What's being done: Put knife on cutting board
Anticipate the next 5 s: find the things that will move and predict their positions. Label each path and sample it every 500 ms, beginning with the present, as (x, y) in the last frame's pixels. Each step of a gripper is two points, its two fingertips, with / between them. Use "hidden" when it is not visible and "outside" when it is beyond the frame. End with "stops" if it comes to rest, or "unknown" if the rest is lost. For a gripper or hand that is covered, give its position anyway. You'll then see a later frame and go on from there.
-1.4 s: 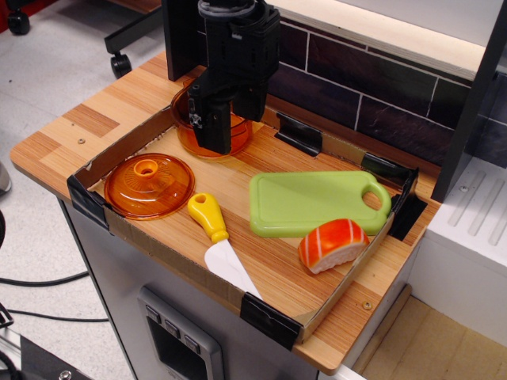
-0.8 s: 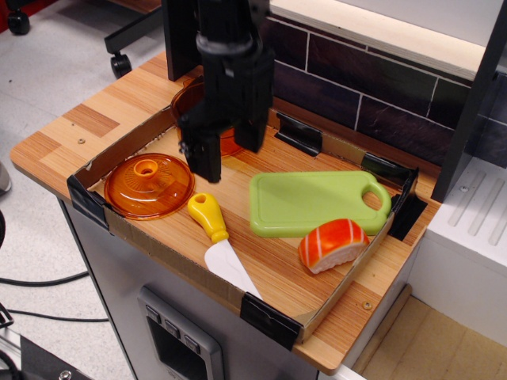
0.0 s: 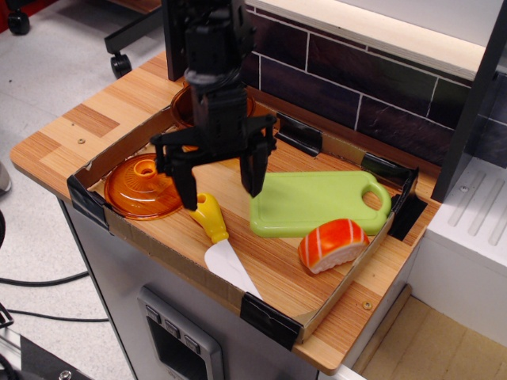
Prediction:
toy knife with yellow handle: (224, 247) (224, 247) (224, 247) (224, 247) (233, 234) (254, 202) (276, 170) (289, 142) (298, 172) (304, 186) (306, 188)
black robot gripper: (190, 209)/(253, 196) (184, 224)/(246, 201) (183, 227)/(243, 203) (185, 232)/(238, 211) (193, 224)/(236, 205) (209, 194)/(243, 174) (226, 165)/(250, 143) (237, 142)/(250, 120) (256, 175)/(261, 157) (264, 182)/(267, 165) (261, 188)/(269, 146)

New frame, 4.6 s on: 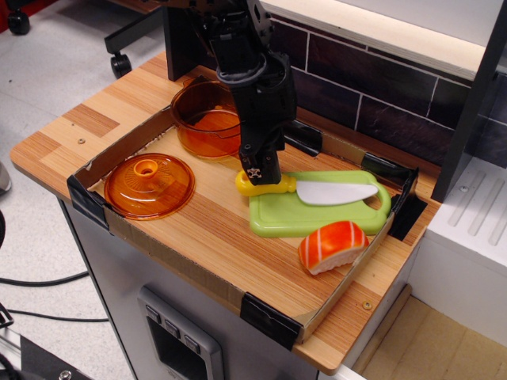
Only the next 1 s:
black robot gripper: (265, 184)/(269, 167) (259, 180)/(267, 138) (250, 140)/(259, 94)

